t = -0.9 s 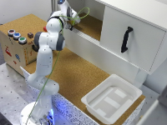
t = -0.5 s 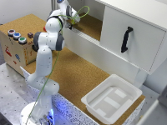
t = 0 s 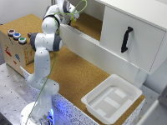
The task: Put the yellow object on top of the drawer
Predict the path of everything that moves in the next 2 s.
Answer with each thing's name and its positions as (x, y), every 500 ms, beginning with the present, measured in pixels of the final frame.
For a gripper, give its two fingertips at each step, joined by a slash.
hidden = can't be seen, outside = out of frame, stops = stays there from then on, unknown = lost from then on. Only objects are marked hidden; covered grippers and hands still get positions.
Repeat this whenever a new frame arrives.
yellow toy: (72, 19) hidden hidden (52, 28) (47, 29)
gripper: (75, 18)/(72, 17) (71, 21)/(67, 21) (64, 24)/(61, 24) (55, 26)/(51, 26) (47, 27)/(44, 27)

